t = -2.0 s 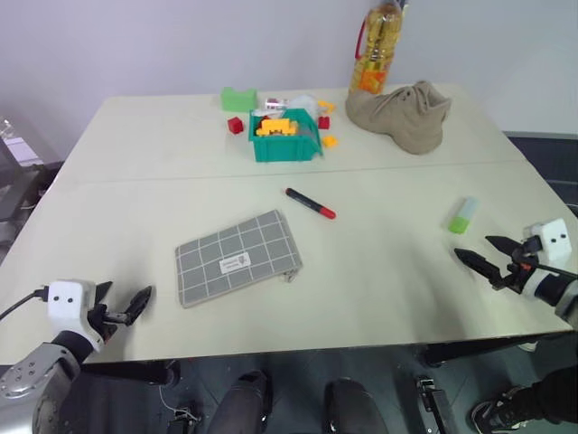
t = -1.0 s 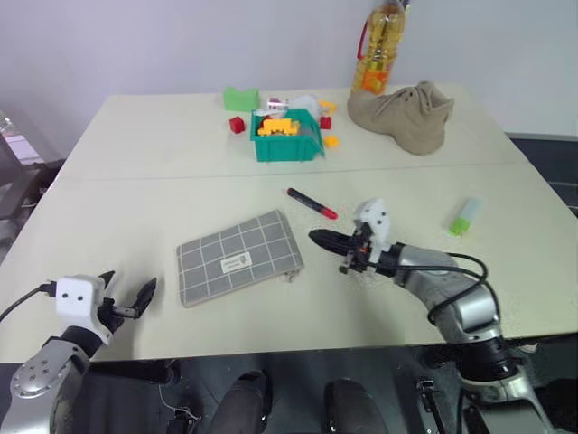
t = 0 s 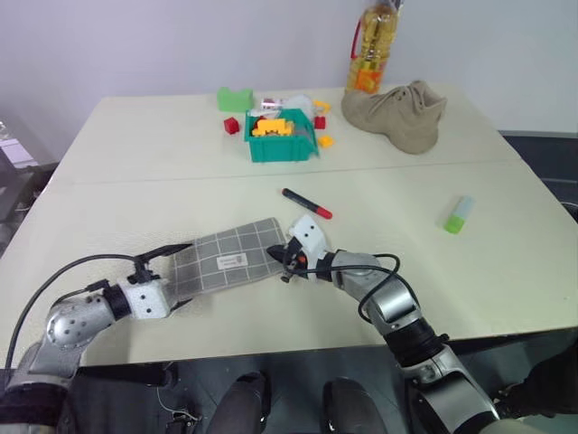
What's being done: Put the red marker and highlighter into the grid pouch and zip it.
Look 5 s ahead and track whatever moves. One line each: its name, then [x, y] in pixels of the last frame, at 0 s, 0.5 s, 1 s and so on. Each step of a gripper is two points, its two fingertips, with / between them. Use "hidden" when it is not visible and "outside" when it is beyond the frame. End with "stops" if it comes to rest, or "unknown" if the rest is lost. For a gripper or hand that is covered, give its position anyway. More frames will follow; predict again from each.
gray grid pouch: [229, 259] [234, 236] [239, 209] [264, 207] [267, 210] [276, 200] [250, 190] [235, 199] [252, 198] [265, 201] [276, 219]
red and black marker: [310, 203] [310, 203] [310, 203] [310, 203] [310, 203] [310, 203] [309, 203] [303, 198] [315, 198] [319, 202] [307, 219]
left gripper: [192, 244]/[191, 299] [208, 242]/[206, 269] [213, 227]/[219, 232] [236, 229]/[241, 235] [243, 232]/[248, 239] [251, 219]/[255, 227] [223, 210]/[229, 217] [207, 218]/[212, 225] [223, 217]/[228, 225] [236, 220]/[241, 227] [252, 234]/[254, 241]
right gripper: [266, 250]/[268, 248] [284, 230]/[299, 220] [306, 203]/[338, 184] [294, 199]/[318, 185] [293, 210]/[297, 206] [253, 245]/[259, 236] [281, 229]/[300, 203] [309, 210]/[316, 203] [323, 211]/[329, 201] [330, 214]/[335, 203] [321, 229]/[322, 212]

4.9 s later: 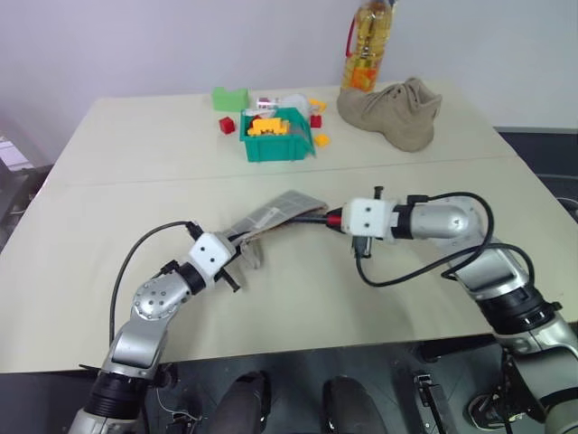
gray grid pouch: [274, 217] [287, 225] [294, 217] [298, 215] [291, 211] [282, 207] [287, 211] [298, 215] [306, 215] [316, 172] [322, 162]
red and black marker: [310, 219] [296, 222] [309, 216] [313, 215] [305, 211] [295, 207] [303, 210] [315, 214] [322, 213] [331, 163] [337, 152]
green highlighter: [462, 215] [462, 215] [462, 215] [451, 209] [405, 191] [363, 203] [331, 214] [316, 220] [319, 215] [321, 168] [324, 159]
left gripper: [249, 232]/[252, 240] [263, 239]/[265, 245] [266, 231]/[268, 238] [270, 230]/[273, 237] [263, 226]/[266, 233] [252, 223]/[257, 230] [256, 226]/[260, 233] [265, 227]/[269, 234] [265, 221]/[271, 228] [280, 187]/[287, 192] [288, 182]/[295, 186]
right gripper: [325, 223]/[326, 213] [305, 250]/[305, 205] [435, 207]/[438, 202] [443, 217]/[448, 211] [406, 203]/[415, 197] [368, 213]/[374, 204] [341, 221]/[343, 209] [326, 225]/[329, 203] [325, 221]/[334, 178] [302, 218]/[324, 185] [294, 208]/[302, 199]

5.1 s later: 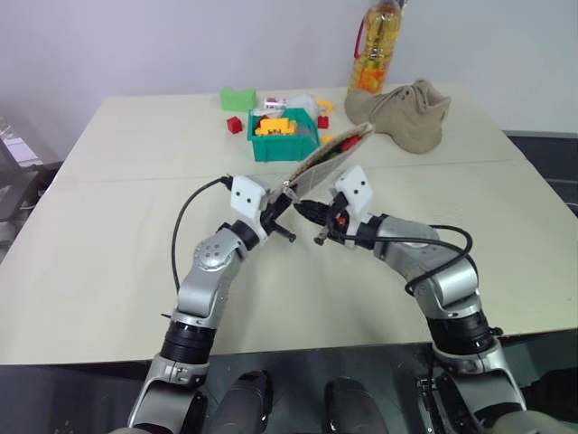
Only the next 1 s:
gray grid pouch: [323, 162] [306, 187] [289, 212]
left gripper: [289, 183]/[296, 187] [258, 194]/[276, 208] [228, 205]/[256, 228]
right gripper: [294, 205]/[297, 202] [323, 215]/[334, 201] [352, 224]/[371, 200]

